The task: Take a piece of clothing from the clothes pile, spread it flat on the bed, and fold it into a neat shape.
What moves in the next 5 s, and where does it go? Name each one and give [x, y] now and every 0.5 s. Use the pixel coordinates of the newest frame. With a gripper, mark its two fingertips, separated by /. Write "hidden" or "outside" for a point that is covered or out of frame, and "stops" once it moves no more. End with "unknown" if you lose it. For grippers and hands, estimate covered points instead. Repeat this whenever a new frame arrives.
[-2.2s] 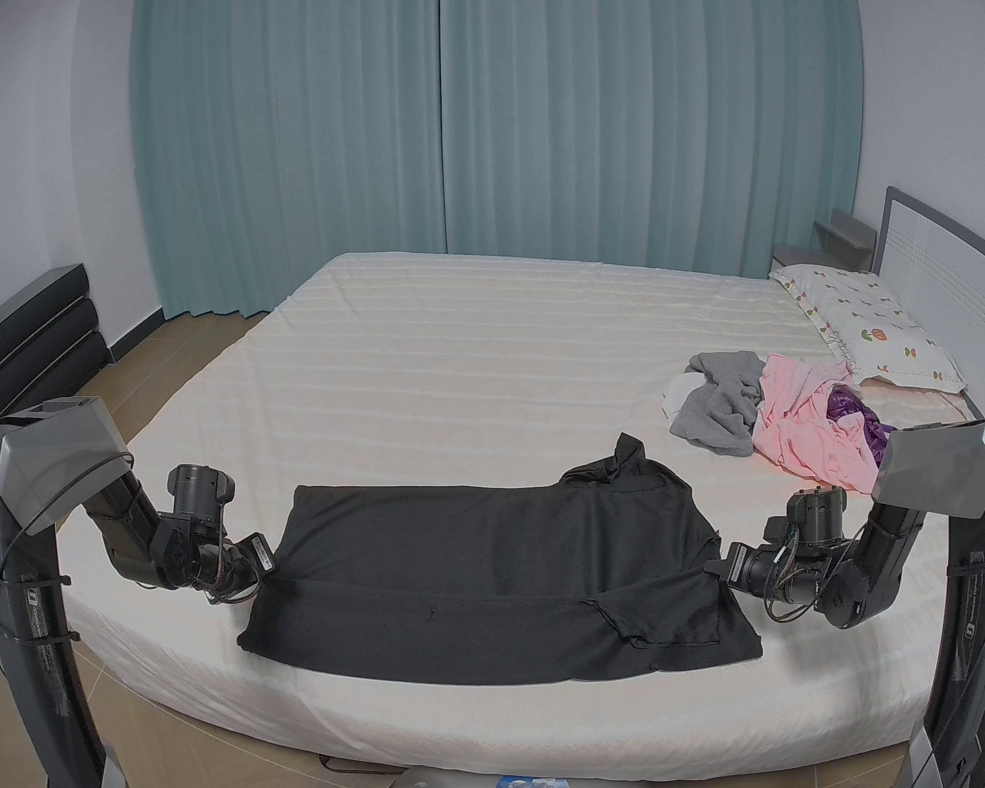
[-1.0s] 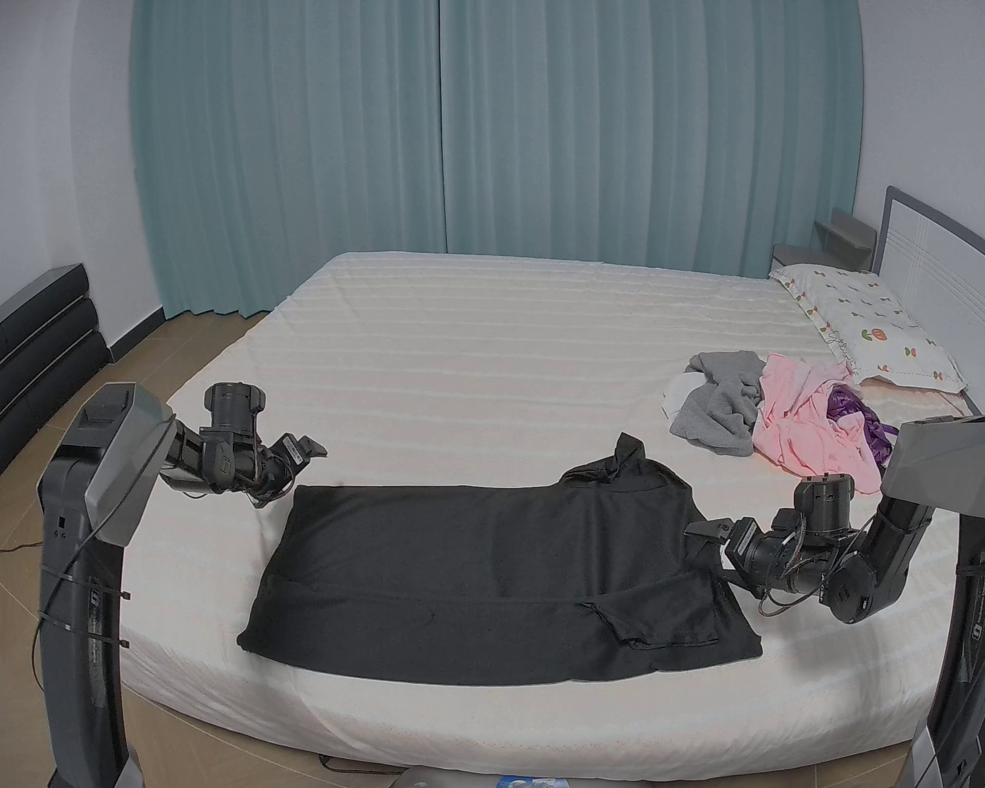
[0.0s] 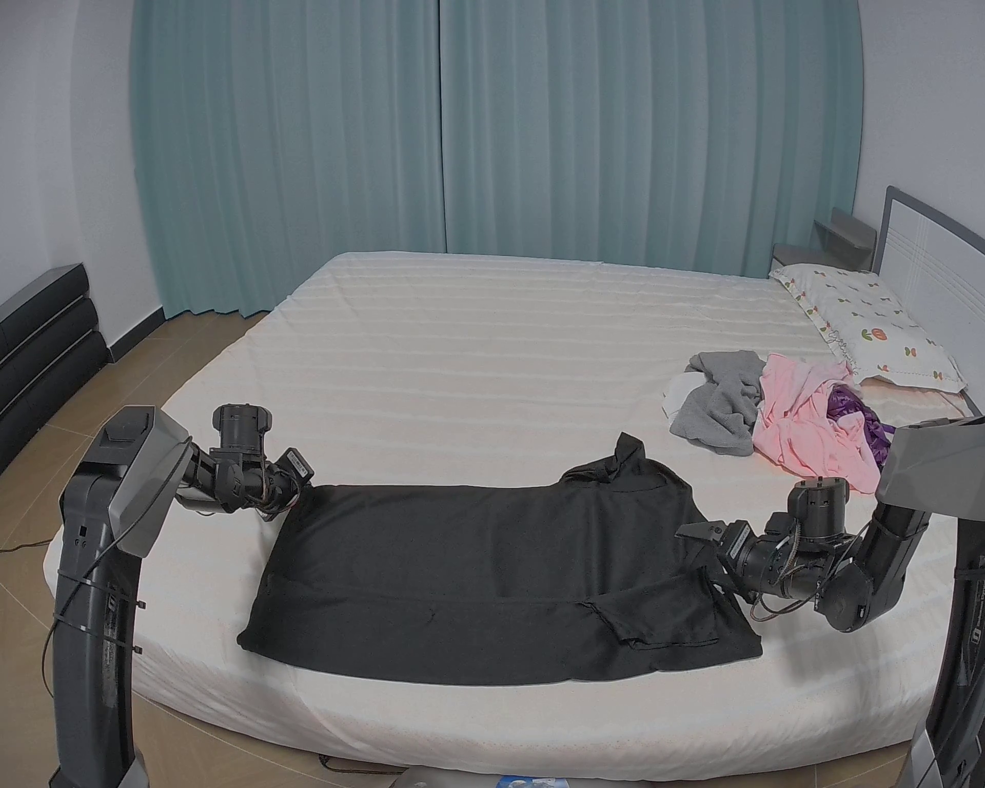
robot's left gripper: [304, 484]/[306, 482] [291, 476]/[293, 474] [285, 475]/[287, 472] [285, 475]/[287, 473] [286, 474]/[287, 472] [283, 464]/[285, 461] [279, 457]/[280, 455] [277, 462]/[279, 459] [274, 460]/[276, 457] [275, 453]/[277, 451] [269, 480]/[271, 478]
robot's right gripper: [680, 534]/[710, 576] [659, 485]/[696, 524] [638, 439]/[681, 469] [634, 458]/[678, 473] [666, 467]/[668, 468] [682, 452]/[684, 453] [693, 443]/[696, 445] [704, 460]/[706, 461] [707, 460]/[710, 462] [703, 456]/[706, 458] [712, 485]/[714, 487]

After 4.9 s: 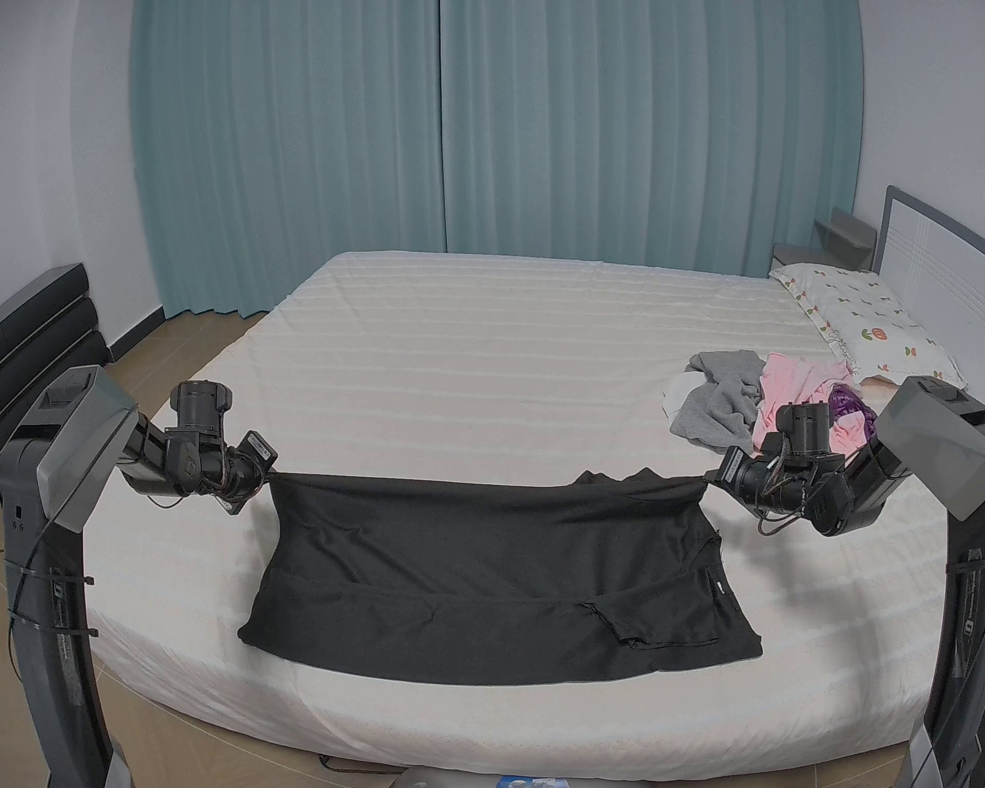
black shirt: [502, 577] [503, 592] [506, 601] stops
robot's left gripper: [271, 475]/[273, 472] [264, 501]/[266, 498] [259, 532]/[262, 530] [249, 567]/[276, 542] [249, 540]/[287, 494] [269, 545]/[312, 507] [280, 533]/[282, 531] [268, 532]/[270, 530] [267, 538]/[275, 531] [252, 559]/[292, 517] [252, 561]/[291, 517]
robot's right gripper: [709, 478]/[711, 480] [725, 502]/[727, 504] [730, 537]/[732, 539] [718, 559]/[735, 568] [698, 509]/[735, 543] [695, 512]/[729, 550] [692, 520]/[726, 558] [693, 520]/[727, 558] [692, 509]/[728, 546] [704, 530]/[707, 532] [702, 512]/[728, 540]

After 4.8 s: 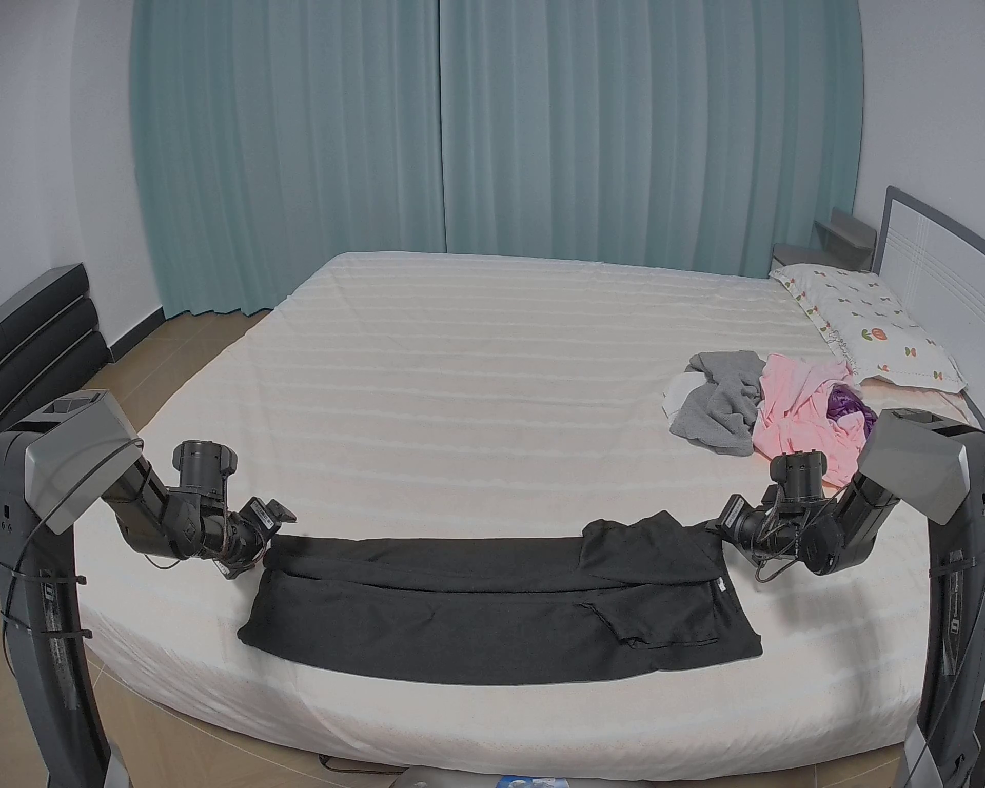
robot's left gripper: [252, 561]/[292, 518] [257, 556]/[292, 507] [254, 554]/[288, 504] [254, 554]/[288, 504] [254, 556]/[288, 506] [252, 560]/[288, 511] [252, 573]/[294, 529] [263, 566]/[294, 535] [269, 545]/[272, 542] [269, 539]/[271, 536] [267, 536]/[270, 533]
robot's right gripper: [712, 527]/[716, 531] [696, 484]/[731, 521] [667, 508]/[706, 537] [677, 534]/[690, 542] [696, 543]/[698, 544] [703, 558]/[706, 560] [687, 547]/[730, 572] [694, 554]/[739, 587] [691, 550]/[737, 588] [681, 549]/[725, 588] [708, 557]/[710, 559]

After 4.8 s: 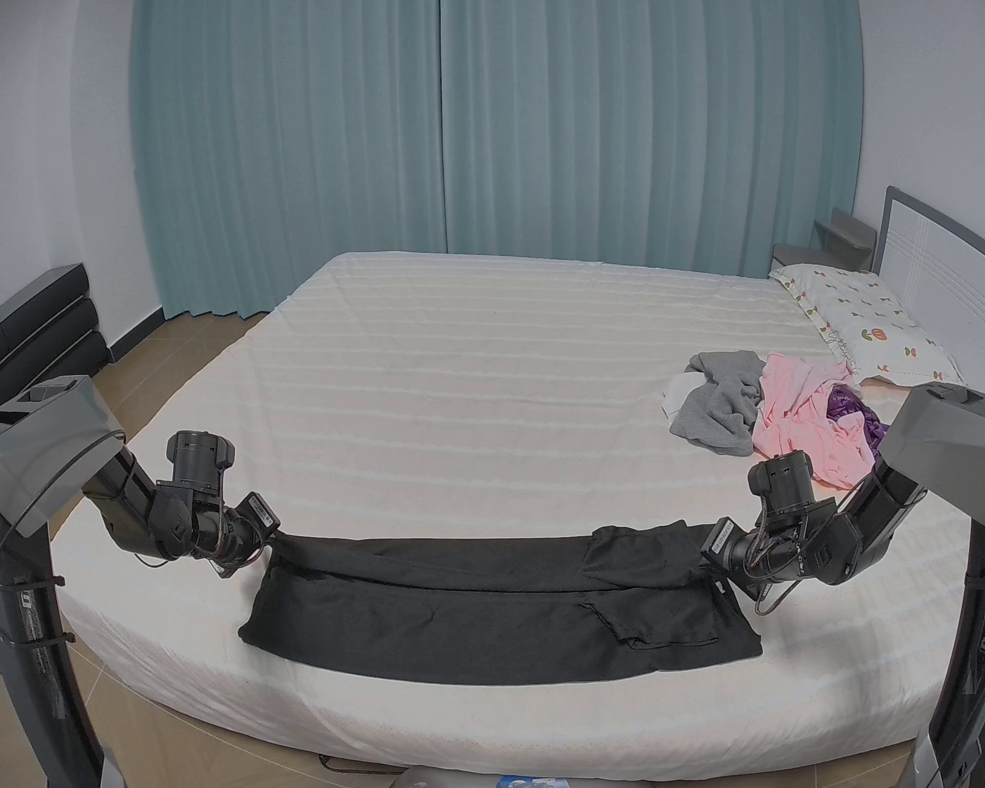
black shirt: [505, 605] [500, 592] [498, 577] [498, 568] [500, 579] [503, 600] [505, 607] stops
robot's left gripper: [268, 538]/[270, 536] [266, 509]/[269, 507] [269, 466]/[272, 463] [268, 470]/[270, 468] [265, 482]/[268, 480] [257, 524]/[259, 521] [259, 569]/[262, 567] [259, 574]/[261, 572] [255, 573]/[258, 571] [235, 593]/[286, 560] [253, 554]/[300, 516]
robot's right gripper: [703, 565]/[706, 567] [708, 520]/[711, 522] [701, 461]/[703, 464] [711, 455]/[713, 457] [714, 473]/[716, 475] [722, 515]/[724, 517] [719, 559]/[722, 561] [719, 574]/[722, 576] [721, 570]/[723, 572] [702, 563]/[740, 591] [704, 521]/[746, 561]

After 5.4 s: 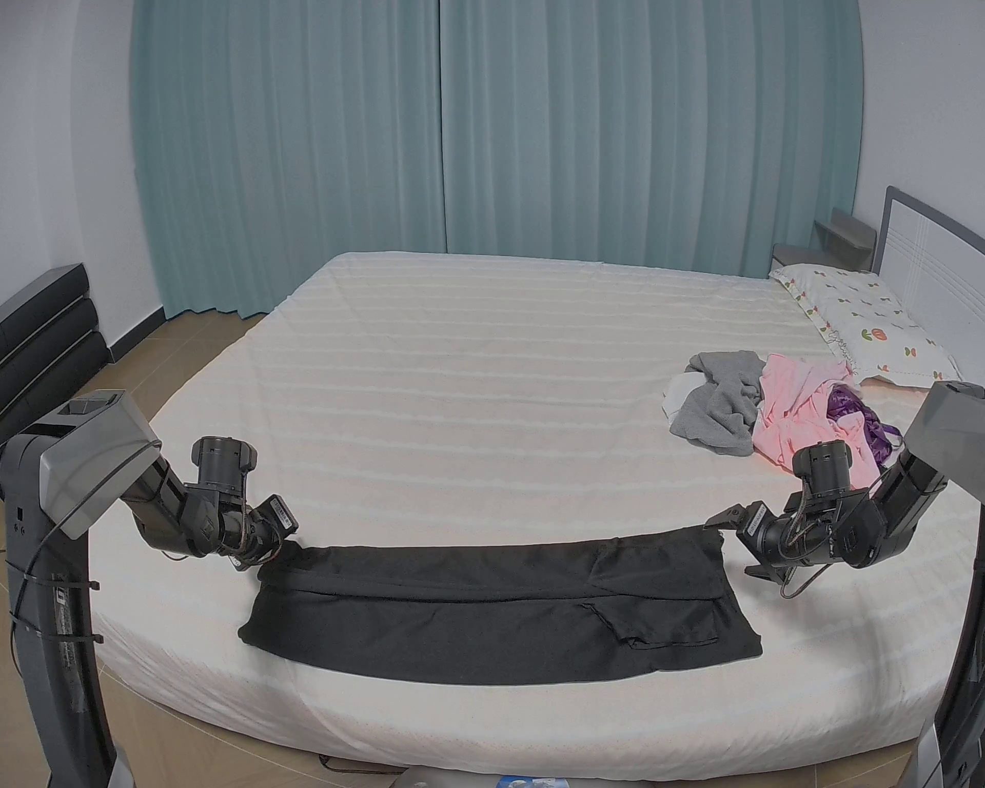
black shirt: [505, 608] [505, 608] [505, 608] [505, 608] [505, 608] [505, 608] [506, 608] [507, 600] [509, 580] [491, 579] [470, 578]
robot's left gripper: [277, 540]/[291, 528] [272, 538]/[274, 536] [254, 554]/[292, 514] [255, 571]/[302, 540] [263, 581]/[311, 552] [269, 585]/[305, 563] [282, 572]/[286, 570] [281, 572]/[285, 569] [282, 565]/[287, 563] [288, 557]/[293, 554] [313, 526]/[318, 522]
robot's right gripper: [708, 527]/[747, 570] [708, 532]/[746, 574] [708, 539]/[746, 581] stops

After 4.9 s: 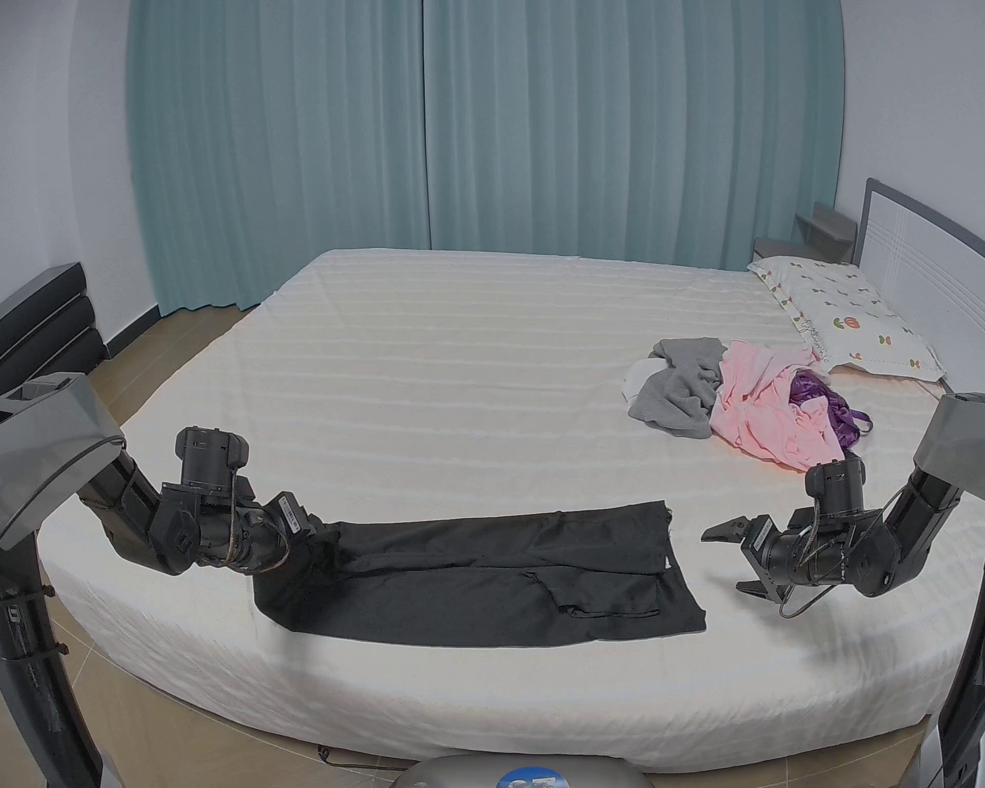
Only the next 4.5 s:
black shirt: [476, 579] [445, 578] [413, 579] [391, 588] [394, 589] [394, 586] [395, 571] [422, 567] [468, 566] [537, 566]
robot's left gripper: [307, 534]/[312, 530] [341, 509]/[346, 505] [418, 493]/[424, 489] [451, 532]/[474, 521] [407, 561]/[474, 526] [353, 598]/[406, 549] [338, 609]/[384, 555] [327, 592]/[365, 532] stops
robot's right gripper: [707, 538]/[740, 585] [707, 537]/[740, 584] [707, 536]/[741, 583] [707, 537]/[740, 585] [706, 540]/[740, 587] [703, 545]/[737, 592] [699, 549]/[735, 596] [697, 550]/[732, 596] [691, 548]/[728, 593] [671, 548]/[714, 589]

